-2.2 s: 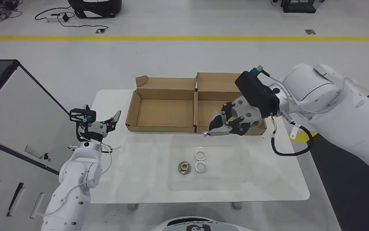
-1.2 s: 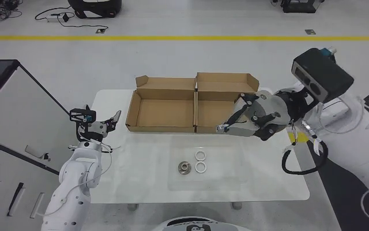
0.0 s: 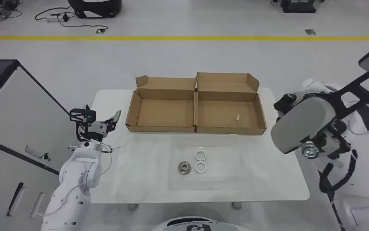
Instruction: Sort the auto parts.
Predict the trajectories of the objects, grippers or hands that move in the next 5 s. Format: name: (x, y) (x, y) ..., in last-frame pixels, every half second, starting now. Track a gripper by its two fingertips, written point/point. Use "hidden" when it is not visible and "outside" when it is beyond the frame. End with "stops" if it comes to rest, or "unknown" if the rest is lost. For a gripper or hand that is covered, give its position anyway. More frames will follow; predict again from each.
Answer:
short silver bolt: (310, 150) (311, 148) (260, 144) (266, 148) (194, 137) (217, 139) (236, 146) (245, 152) (256, 157) (239, 125) (246, 81)
robot's right gripper: (297, 142)/(296, 141) (287, 136)/(286, 135) (251, 137)/(251, 136) (251, 135)/(250, 134) (192, 133)/(192, 132) (220, 133)/(219, 132) (230, 139)/(229, 138) (234, 141)/(234, 140) (252, 157)/(251, 156) (236, 120)/(235, 120) (245, 81)/(245, 81)

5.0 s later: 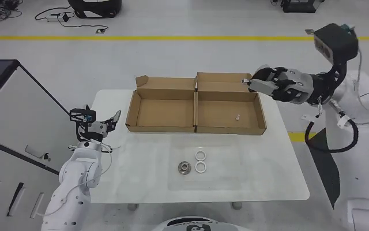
short silver bolt: (246, 81) (220, 72) (222, 91) (227, 96) hidden hidden hidden hidden hidden hidden (229, 121)
robot's right gripper: (245, 81)/(245, 81) (222, 72)/(222, 72) (226, 100)/(226, 100) (229, 94)/(229, 94) (227, 105)/(228, 105) (230, 113)/(230, 113) (230, 113)/(230, 112) (232, 117)/(232, 117) (231, 120)/(232, 120) (229, 123)/(232, 118) (223, 120)/(229, 111)

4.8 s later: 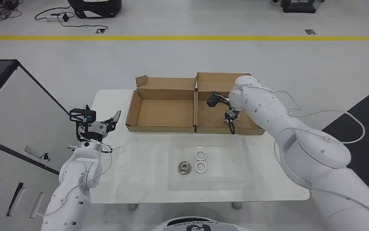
robot's left gripper: (85, 108)/(122, 112) (85, 108)/(122, 112) (85, 108)/(122, 112) (85, 108)/(122, 112) (85, 108)/(122, 112) (85, 108)/(122, 112) (100, 94)/(135, 112) (134, 90)/(153, 124) (159, 87)/(165, 123) (169, 86)/(167, 122) (183, 116)/(171, 151)
robot's right gripper: (226, 123)/(232, 115) (214, 113)/(223, 99) (217, 121)/(226, 95) (253, 128)/(259, 100) (273, 133)/(275, 101) stops

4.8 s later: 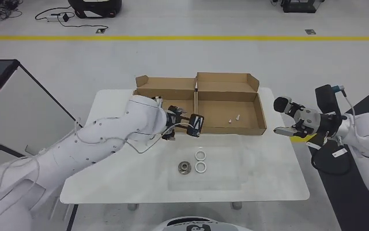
robot's left gripper: (181, 106)/(172, 141) (186, 124)/(176, 162) (192, 126)/(186, 163) (197, 129)/(193, 166) (198, 134)/(197, 170) (201, 137)/(200, 172) (202, 136)/(199, 171) (204, 138)/(202, 173) (206, 141)/(206, 175) (199, 151)/(199, 167) (201, 155)/(201, 169)

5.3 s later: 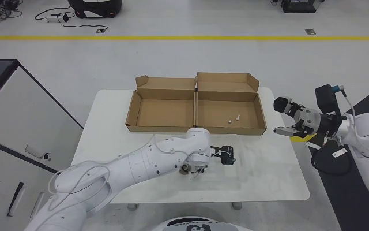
silver metal ring: (201, 167) (202, 170) (202, 172) (202, 172) (202, 172) (204, 170) (206, 161) (207, 150) (202, 143) (190, 136) (177, 130)
robot's left gripper: (202, 156)/(201, 170) (203, 159)/(202, 176) (203, 162)/(202, 172) (203, 162)/(202, 172) (203, 162)/(202, 172) (203, 167)/(203, 168) (206, 154)/(206, 155) (208, 143)/(208, 143) (208, 138)/(208, 139) (202, 127)/(202, 127) (181, 117)/(181, 118)

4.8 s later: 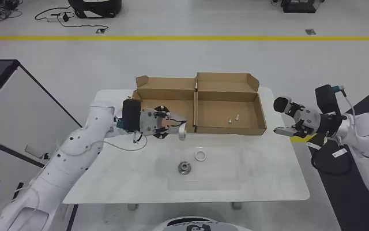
silver metal ring: (182, 131) (170, 129) (158, 127) (148, 125) (148, 125) (137, 125) (88, 117) (119, 117) (93, 110) (112, 118) (104, 120)
robot's left gripper: (187, 123)/(187, 123) (169, 113)/(169, 114) (149, 115)/(150, 116) (149, 115)/(150, 116) (149, 115)/(150, 116) (136, 112)/(137, 114) (85, 100)/(86, 102) (117, 103)/(117, 104) (92, 95)/(92, 96) (108, 103)/(108, 104) (101, 105)/(101, 107)

